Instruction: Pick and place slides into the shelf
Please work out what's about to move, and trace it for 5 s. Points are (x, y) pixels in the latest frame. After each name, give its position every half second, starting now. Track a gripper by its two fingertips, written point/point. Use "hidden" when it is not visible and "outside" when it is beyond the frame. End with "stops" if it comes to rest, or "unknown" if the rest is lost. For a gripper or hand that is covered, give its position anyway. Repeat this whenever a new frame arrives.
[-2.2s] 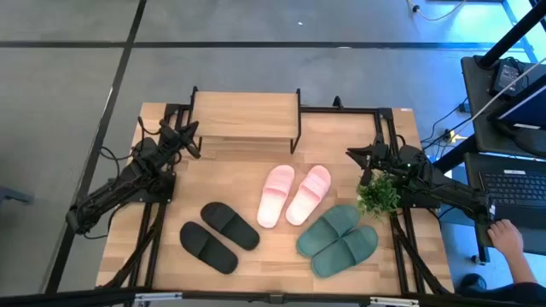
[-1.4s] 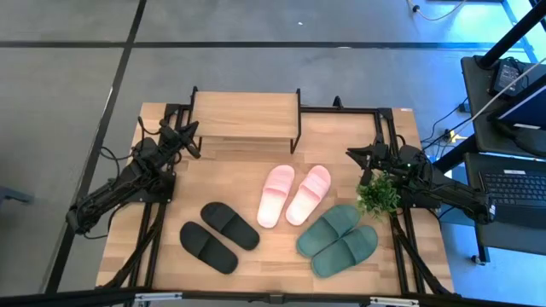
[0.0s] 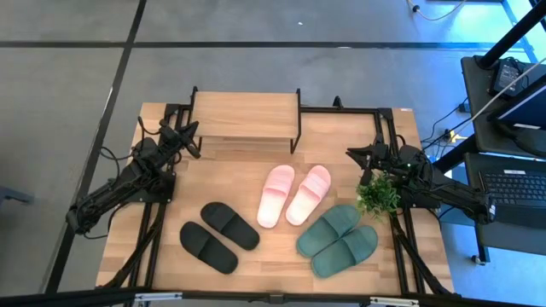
robot's left gripper: (199, 123)/(199, 123) (199, 123)/(199, 123) (199, 123)/(199, 123) (199, 123)/(199, 123) (201, 125)/(201, 125) (206, 131)/(208, 133) (199, 122)/(203, 126) (180, 118)/(182, 125) (183, 125)/(182, 134) (228, 148)/(225, 157) (240, 190)/(241, 198)
robot's right gripper: (347, 152)/(348, 149) (348, 149)/(349, 147) (348, 148)/(349, 146) (348, 148)/(349, 146) (347, 150)/(350, 143) (347, 151)/(351, 142) (347, 151)/(351, 142) (347, 151)/(351, 142) (350, 143)/(356, 136) stops

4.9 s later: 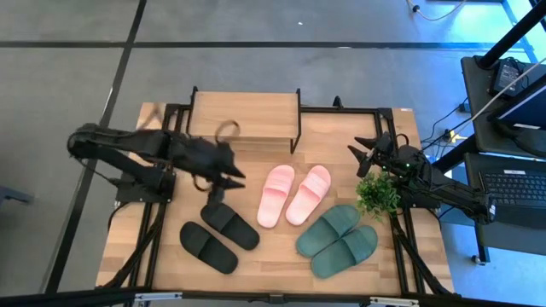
black slide sandal: (208, 247) (208, 247) (208, 247) (208, 247) (208, 247) (208, 247) (207, 248) (209, 250) (219, 239) (231, 182) (222, 126)
black slide sandal: (229, 225) (229, 225) (229, 225) (229, 225) (229, 225) (229, 225) (229, 225) (230, 226) (236, 224) (240, 223) (241, 223)
robot's left gripper: (245, 180)/(245, 188) (228, 219)/(231, 226) (210, 240)/(215, 247) (212, 241)/(217, 247) (209, 244)/(214, 249) (202, 244)/(207, 249) (194, 241)/(199, 246) (196, 242)/(196, 243) (209, 235)/(209, 235) (228, 167)/(228, 167) (211, 103)/(212, 103)

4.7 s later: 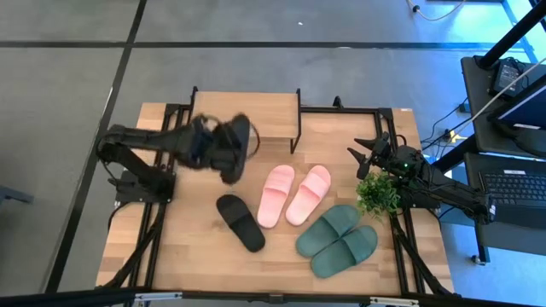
black slide sandal: (235, 149) (212, 110) (211, 111) (209, 112) (209, 112) (208, 112) (208, 112) stops
robot's left gripper: (224, 133)/(224, 133) (206, 95)/(206, 95) (206, 92)/(206, 92) (208, 98)/(208, 98) (205, 99)/(205, 99) (203, 96)/(203, 96) (204, 97)/(204, 97) (202, 102)/(202, 102) (202, 100)/(203, 104) (201, 97)/(202, 105) (202, 105)/(204, 114)

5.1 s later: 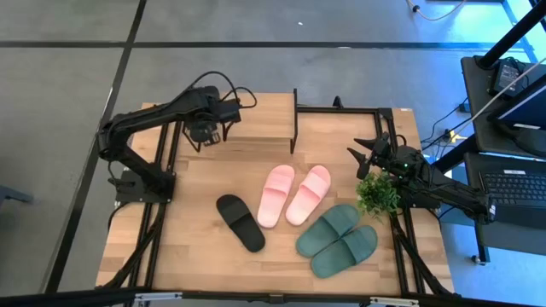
black slide sandal: (241, 223) (241, 223) (241, 223) (241, 223) (241, 223) (242, 226) (244, 229) (246, 232) (248, 236) (250, 240) (255, 232)
robot's left gripper: (204, 113)/(207, 121) (226, 154)/(230, 162) (231, 191)/(236, 197) (229, 200)/(235, 204) (227, 204)/(233, 208) (231, 211)/(237, 214) (232, 213)/(237, 215) (235, 216)/(240, 219) (237, 222)/(240, 223) (237, 226)/(238, 226) (248, 225)/(248, 225)

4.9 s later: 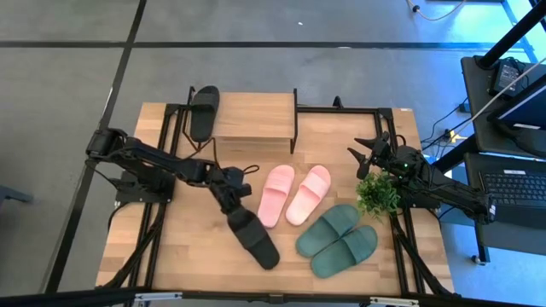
black slide sandal: (253, 239) (260, 203) (262, 163) (260, 119) (256, 113) (263, 119) (276, 113) (263, 116) (254, 120) stops
robot's left gripper: (246, 227)/(246, 227) (252, 198)/(252, 198) (243, 146)/(243, 146) (242, 109)/(242, 109) (232, 80)/(232, 80) (236, 75)/(236, 75) (238, 78)/(238, 78) (239, 78)/(239, 78) (243, 68)/(243, 68) (262, 106)/(262, 106) (277, 163)/(277, 163)

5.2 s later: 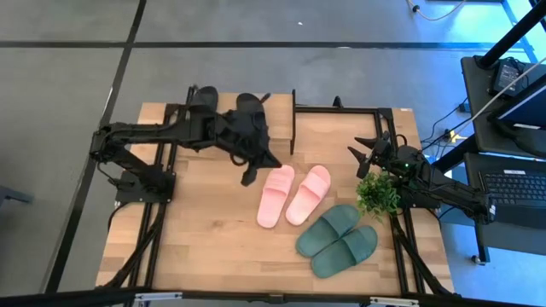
black slide sandal: (252, 121) (252, 121) (252, 121) (252, 121) (252, 121) (252, 120) (246, 117) (238, 113) (230, 108) (230, 110) (228, 113)
robot's left gripper: (281, 166)/(281, 166) (281, 152)/(282, 162) (253, 113)/(257, 121) (247, 107)/(249, 115) (248, 107)/(251, 115) (247, 106)/(249, 112) (242, 103)/(242, 104) (236, 100)/(236, 100) (227, 94)/(227, 94) (228, 96)/(228, 96) (225, 102)/(225, 102)

